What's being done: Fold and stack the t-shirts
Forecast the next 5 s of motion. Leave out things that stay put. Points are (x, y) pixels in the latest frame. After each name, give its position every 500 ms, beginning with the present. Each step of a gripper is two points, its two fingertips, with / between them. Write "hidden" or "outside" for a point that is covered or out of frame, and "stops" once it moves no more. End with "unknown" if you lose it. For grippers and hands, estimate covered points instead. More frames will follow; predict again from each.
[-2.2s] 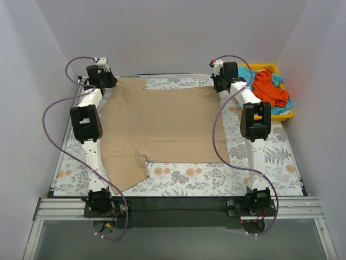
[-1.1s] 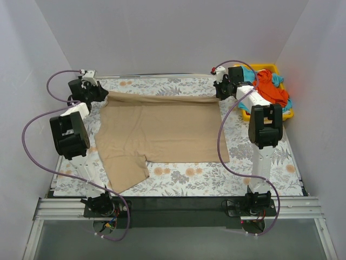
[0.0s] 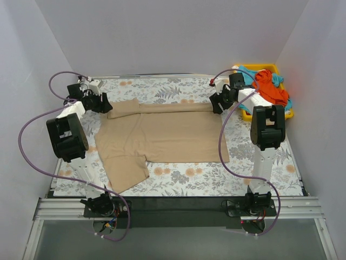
robot's left gripper: (106, 105)/(112, 107) (116, 96)/(122, 97) (119, 98)/(126, 100) (132, 96)/(139, 98) (137, 99)/(138, 99) (137, 98)/(138, 98) (137, 98)/(138, 99) (137, 98)/(138, 98) (136, 98)/(137, 98) (133, 111)/(134, 111) (129, 119)/(134, 121)
robot's right gripper: (215, 111)/(222, 105) (214, 100)/(219, 96) (214, 106)/(219, 102) (215, 106)/(220, 102) (216, 105)/(221, 102) (217, 106)/(221, 103) (216, 99)/(221, 96) (217, 101)/(218, 101) (217, 106)/(218, 105) (219, 109)/(219, 109) (219, 115)/(222, 113)

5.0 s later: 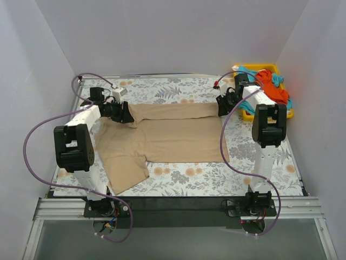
tan t-shirt: (156, 138) (156, 138) (156, 138) (156, 138) (156, 138) (156, 138) (155, 134) (155, 129) stops
robot's left gripper: (129, 119)/(134, 120) (118, 101)/(125, 101) (121, 105)/(123, 105) (115, 114)/(116, 114) (111, 133)/(115, 132) (109, 112)/(113, 111) (109, 108)/(112, 107) (112, 102)/(117, 101) (123, 112)/(128, 112) (130, 123)/(136, 124) (133, 121)/(138, 121)
robot's right gripper: (219, 115)/(222, 113) (216, 109)/(221, 105) (215, 110)/(220, 106) (215, 110)/(220, 106) (214, 111)/(219, 107) (213, 111)/(217, 108) (210, 110)/(214, 107) (207, 107)/(213, 103) (207, 105)/(213, 102) (208, 107)/(213, 104) (209, 108)/(214, 105)

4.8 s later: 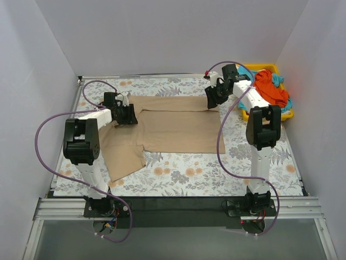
tan t-shirt: (155, 129) (155, 129) (155, 129) (155, 129) (155, 129) (155, 129) (155, 129) (155, 129) (155, 129) (156, 126) (158, 121)
robot's left gripper: (132, 123)/(138, 122) (137, 118)/(138, 118) (141, 120)/(145, 120) (121, 114)/(125, 114) (113, 110)/(117, 110) (103, 105)/(110, 107) (110, 160)/(116, 167) (108, 169)/(112, 178) (113, 173)/(115, 178) (112, 169)/(113, 171) (104, 141)/(104, 142)
robot's right gripper: (208, 108)/(214, 105) (209, 108)/(214, 105) (209, 108)/(214, 105) (210, 115)/(213, 113) (211, 117)/(214, 115) (215, 117)/(222, 110) (225, 155)/(229, 147) (221, 155)/(225, 146) (222, 153)/(224, 151) (225, 150)/(225, 149) (227, 145)/(228, 144)

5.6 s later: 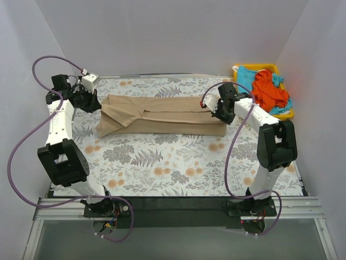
robot's left gripper: (101, 106)/(102, 107) (106, 102)/(107, 103) (105, 104)/(110, 105) (121, 109)/(127, 111) (127, 118)/(132, 121) (128, 118)/(129, 118) (131, 102)/(132, 102) (130, 101)/(136, 103) (127, 102)/(134, 104) (132, 106)/(134, 107) (137, 103)/(138, 103)
robot's right gripper: (226, 122)/(226, 122) (222, 116)/(222, 116) (219, 118)/(223, 111) (217, 108)/(222, 101) (220, 115)/(225, 108) (222, 115)/(227, 109) (222, 116)/(227, 110) (221, 118)/(226, 112) (221, 118)/(226, 112) (221, 119)/(226, 114) (222, 121)/(226, 115)

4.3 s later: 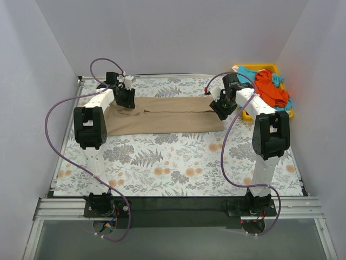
tan t-shirt: (160, 115) (160, 115) (160, 115) (160, 115) (160, 116) (160, 121) (161, 134) (162, 133) (165, 131) stops
robot's left gripper: (130, 106)/(135, 107) (135, 103)/(136, 104) (140, 99)/(142, 99) (137, 99)/(140, 100) (120, 111)/(121, 111) (119, 118)/(120, 118) (117, 119)/(119, 119) (121, 115)/(123, 115) (145, 96)/(148, 96) (141, 96)/(144, 96) (147, 104)/(149, 104)
robot's right gripper: (221, 119)/(226, 113) (222, 120)/(226, 115) (222, 121)/(226, 115) (219, 121)/(223, 116) (213, 118)/(216, 116) (212, 136)/(213, 134) (210, 140)/(212, 138) (207, 144)/(208, 143) (189, 163)/(190, 161) (190, 158)/(191, 156) (184, 162)/(185, 160)

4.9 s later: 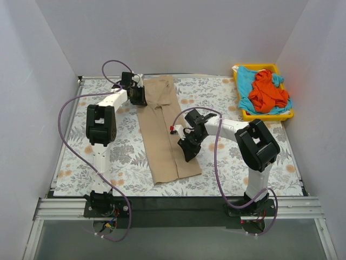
tan t-shirt: (166, 130) (167, 128) (168, 127) (168, 127) (168, 127) (168, 127) (168, 127) (168, 127) (168, 127) (168, 124) (168, 116)
robot's left gripper: (145, 105)/(148, 105) (155, 99)/(160, 99) (147, 88)/(153, 93) (143, 168)/(144, 178) (144, 173)/(143, 184) (150, 174)/(149, 183) (154, 172)/(154, 178) (155, 171)/(155, 172) (152, 176)/(152, 178) (154, 165)/(154, 167) (154, 133)/(154, 135)
robot's right gripper: (186, 161)/(187, 159) (180, 163)/(182, 159) (188, 151)/(190, 140) (195, 180)/(192, 169) (190, 183)/(187, 175) (186, 179)/(184, 172) (183, 176)/(183, 173) (183, 176)/(183, 174) (185, 178)/(185, 177) (187, 164)/(186, 163) (185, 134)/(185, 133)

